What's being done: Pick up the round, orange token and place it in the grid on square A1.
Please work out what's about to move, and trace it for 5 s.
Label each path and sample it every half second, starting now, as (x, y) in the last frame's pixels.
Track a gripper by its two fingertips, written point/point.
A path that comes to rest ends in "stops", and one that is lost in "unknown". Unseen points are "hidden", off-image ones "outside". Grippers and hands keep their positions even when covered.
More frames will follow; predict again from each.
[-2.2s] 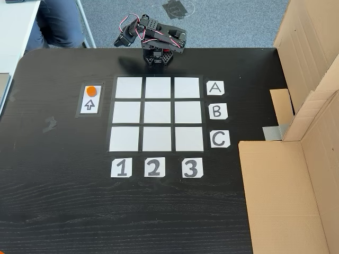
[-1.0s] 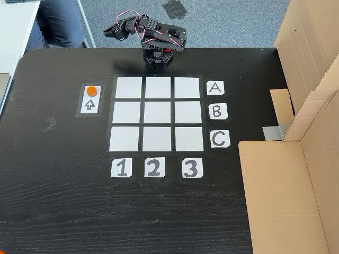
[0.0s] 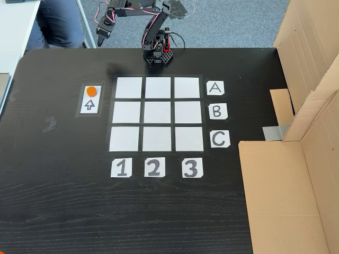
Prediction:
round orange token: (92, 92) (92, 92) (92, 92) (92, 92) (92, 92) (92, 92) (92, 92) (92, 92) (91, 91) (91, 91) (87, 83)
gripper: (101, 42)/(100, 45) (91, 49)/(89, 56) (86, 62)/(85, 73) (85, 73)/(85, 87) (89, 82)/(89, 96) (90, 85)/(91, 99) (92, 87)/(93, 100) (94, 88)/(95, 100) (93, 89)/(93, 100) (93, 89)/(93, 98) (93, 89)/(93, 95)

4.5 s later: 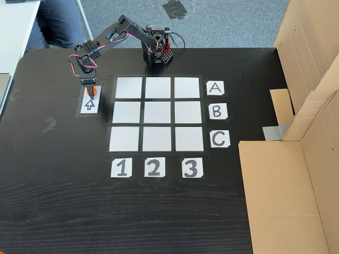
round orange token: (91, 91) (87, 83) (85, 71) (102, 63) (122, 66) (124, 74) (127, 81) (128, 82) stops
gripper: (93, 89)/(93, 98) (93, 89)/(93, 95) (85, 71)/(85, 76) (102, 57)/(102, 61) (124, 66)/(126, 71) (124, 75)/(126, 80) (127, 81)/(129, 85) (128, 82)/(131, 86) (127, 82)/(130, 87) (127, 82)/(131, 90) (113, 74)/(116, 85)

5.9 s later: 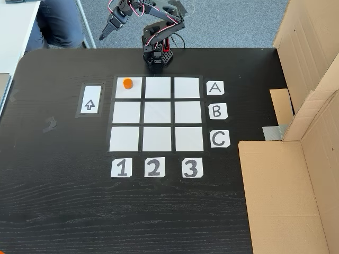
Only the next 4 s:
gripper: (103, 34)/(99, 40) (112, 35)/(110, 39) (111, 37)/(111, 37) (114, 44)/(114, 44) stops

